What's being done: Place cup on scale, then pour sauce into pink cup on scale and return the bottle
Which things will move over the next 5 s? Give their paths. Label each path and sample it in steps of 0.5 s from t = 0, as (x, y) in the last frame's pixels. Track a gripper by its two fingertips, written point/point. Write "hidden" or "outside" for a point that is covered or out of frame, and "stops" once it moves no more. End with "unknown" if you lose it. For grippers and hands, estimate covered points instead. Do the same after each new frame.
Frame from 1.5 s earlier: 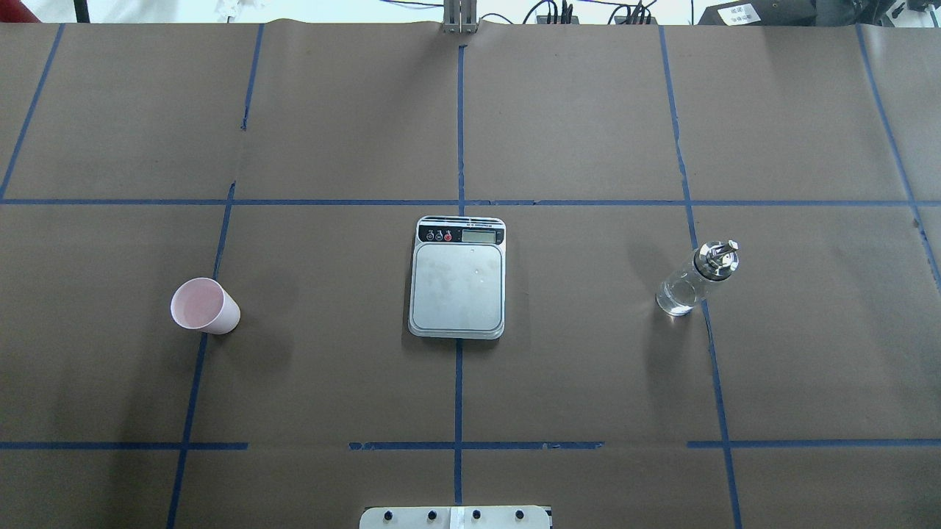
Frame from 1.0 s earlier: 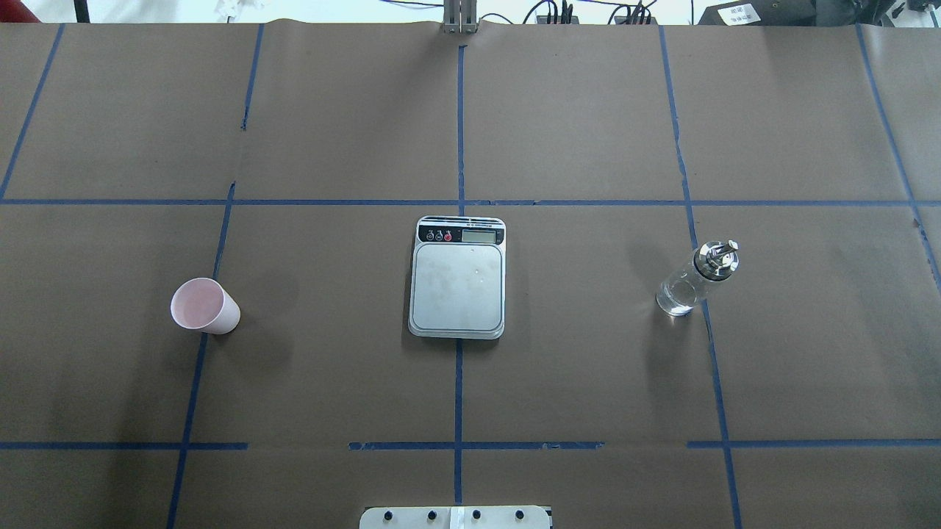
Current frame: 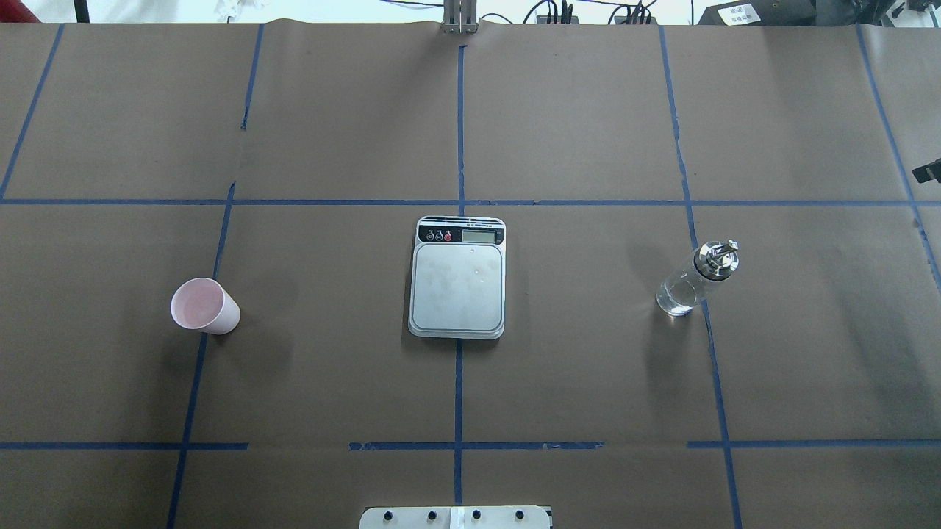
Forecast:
pink cup: (206, 306) (206, 306) (206, 306) (206, 306) (206, 306) (206, 306) (207, 306) (213, 310) (250, 294) (345, 258) (416, 243)
robot's left gripper: outside outside outside/(39, 183) (125, 235)/(167, 237) (145, 268)/(175, 268) (156, 288)/(186, 289) (171, 306)/(195, 308) (183, 309)/(185, 309) (224, 292)/(225, 292) (322, 255)/(324, 255) (394, 240)/(396, 240)
robot's right gripper: (917, 176)/outside (911, 165)/outside (906, 155)/outside stops

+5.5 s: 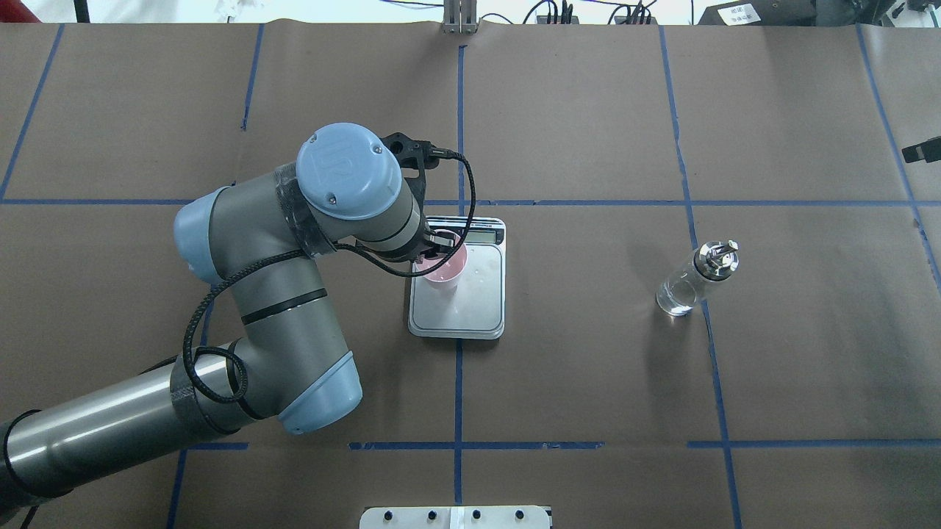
robot's left gripper: (417, 256)/(419, 256) (423, 267)/(425, 267) (400, 264)/(441, 269) (270, 215)/(329, 238) outside/(35, 141) outside outside outside outside outside outside
robot's right gripper: (906, 155)/outside (906, 155)/outside (906, 155)/outside (898, 156)/outside (828, 160)/(873, 152) (701, 188)/(754, 189) (640, 246)/(707, 249) (644, 309)/(710, 311) (628, 325)/(688, 324) (646, 325)/(699, 324) (655, 323)/(707, 321)

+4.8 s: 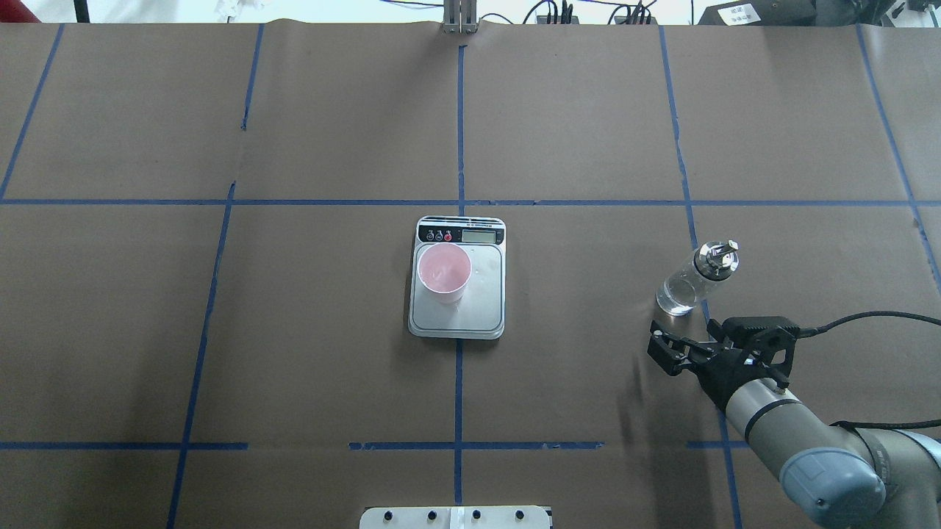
clear glass bottle with metal spout: (695, 279) (695, 279) (695, 279) (695, 279) (693, 273) (691, 265) (674, 250) (642, 233) (617, 221) (597, 212) (577, 203)
robot's right gripper: (654, 324)/(706, 323) (657, 314)/(709, 310) (665, 293)/(720, 288) (656, 275)/(711, 270) (660, 267)/(713, 261) (661, 256)/(699, 253) (646, 242)/(686, 235) (611, 224)/(652, 213) (576, 218)/(616, 203) (568, 215)/(608, 199) (563, 203)/(594, 178)

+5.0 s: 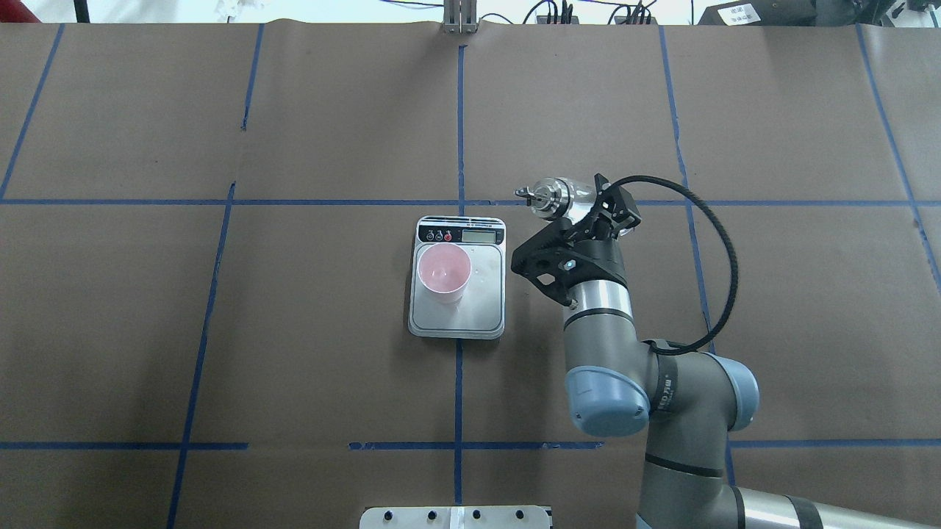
clear glass bottle with metal spout: (578, 203) (566, 207) (554, 212) (549, 214) (547, 215) (547, 215) (547, 215) (547, 215) (547, 215) (543, 215) (552, 215)
robot's right gripper: (565, 203)/(597, 179) (558, 200)/(575, 171) (554, 207)/(557, 179) (550, 211)/(548, 185) (551, 211)/(546, 185) (551, 211)/(546, 185) (551, 211)/(546, 185) (551, 211)/(546, 185) (551, 211)/(547, 185) (544, 208)/(551, 181) (521, 203)/(555, 180)

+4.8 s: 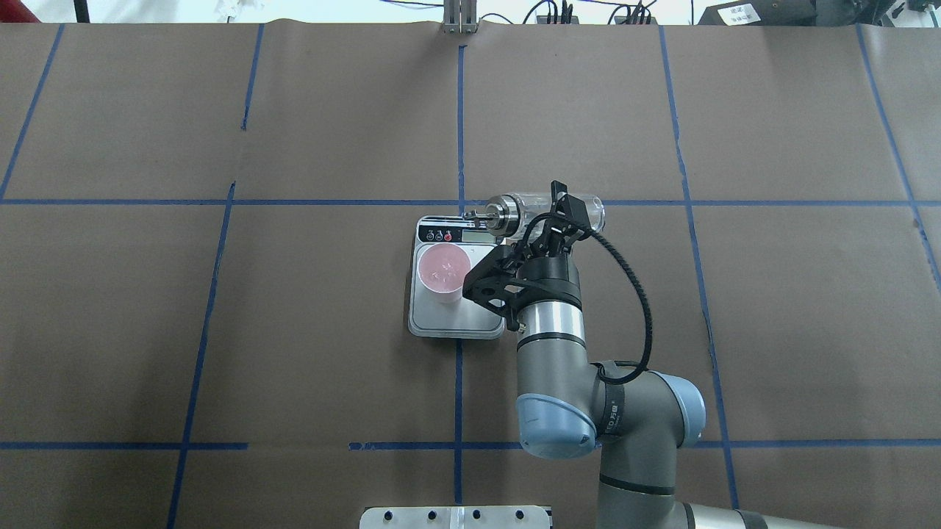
clear glass bottle with metal spout: (540, 215) (577, 216) (614, 217) (669, 231) (708, 248) (703, 254) (699, 260) (697, 264) stops
robot's right gripper: (529, 209)/(556, 184) (515, 199)/(556, 181) (571, 213)/(614, 202) (639, 228)/(680, 222) (682, 242)/(721, 237) (674, 247)/(712, 244) (669, 251)/(707, 248) (662, 256)/(717, 251) (664, 258)/(719, 253) (659, 281)/(714, 273) (681, 317)/(735, 306)

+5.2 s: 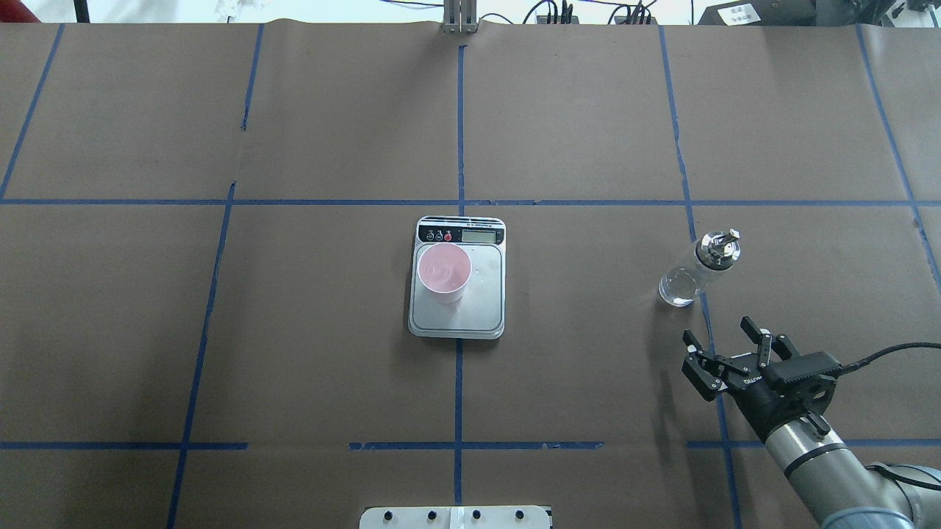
robot's right gripper: (688, 331)/(742, 319) (732, 328)/(785, 309) (792, 265)/(846, 245) (859, 211)/(915, 192) outside outside outside outside outside outside outside

